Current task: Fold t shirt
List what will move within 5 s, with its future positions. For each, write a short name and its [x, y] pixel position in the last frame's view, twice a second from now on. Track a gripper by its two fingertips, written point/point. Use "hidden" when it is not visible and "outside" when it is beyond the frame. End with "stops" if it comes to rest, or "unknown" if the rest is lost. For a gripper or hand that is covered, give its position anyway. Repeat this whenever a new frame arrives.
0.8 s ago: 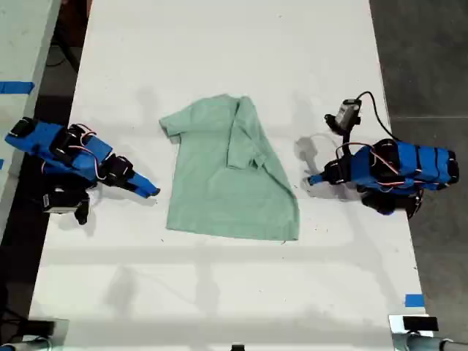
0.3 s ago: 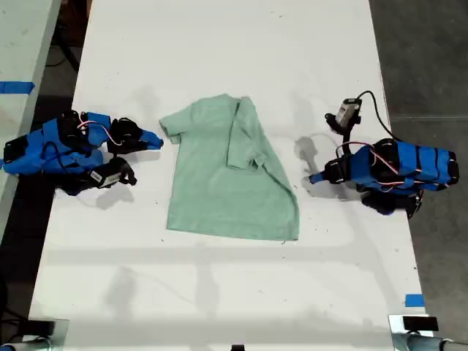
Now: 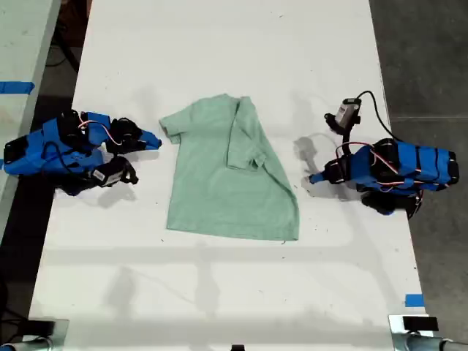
green t-shirt: [227, 175] [227, 175] [225, 174] [223, 174] [220, 175] [220, 175] [220, 175] [219, 177] [223, 181] [230, 185] [230, 185]
robot's left gripper: [160, 148]/[160, 148] [147, 121]/[159, 116] [156, 127]/[169, 124] [157, 132]/[158, 132] [177, 117]/[177, 117] [198, 122]/[201, 121] [149, 127]/[163, 121] [154, 133]/[155, 133] [198, 123]/[198, 122] [210, 144]/[223, 144] [158, 90]/[166, 83]

